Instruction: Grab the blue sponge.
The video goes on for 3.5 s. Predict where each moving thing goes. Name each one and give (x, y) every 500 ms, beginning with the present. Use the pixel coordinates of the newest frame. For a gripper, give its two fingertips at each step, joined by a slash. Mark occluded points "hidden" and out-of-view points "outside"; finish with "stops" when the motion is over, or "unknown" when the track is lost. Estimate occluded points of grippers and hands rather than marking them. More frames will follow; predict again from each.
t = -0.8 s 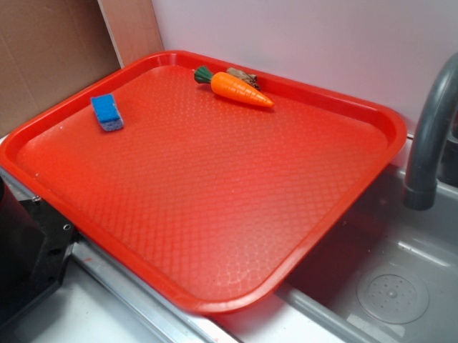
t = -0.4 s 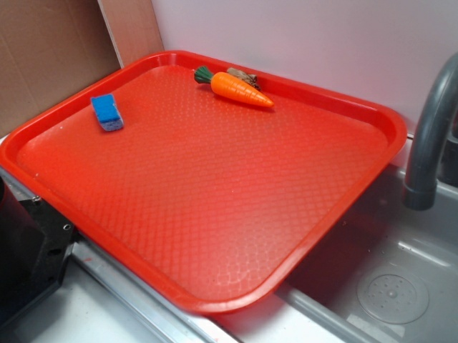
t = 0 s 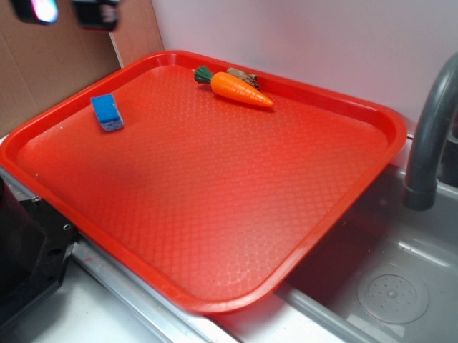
blue sponge: (107, 112) (107, 112) (107, 112) (104, 114) (104, 114) (105, 114) (72, 68) (39, 22)
robot's right gripper: (55, 11)/(107, 15) (80, 63)/(131, 50) (56, 94)/(103, 80) (78, 104)/(123, 94) (85, 109)/(115, 103) (103, 100)/(133, 94) (79, 69)/(111, 64) outside

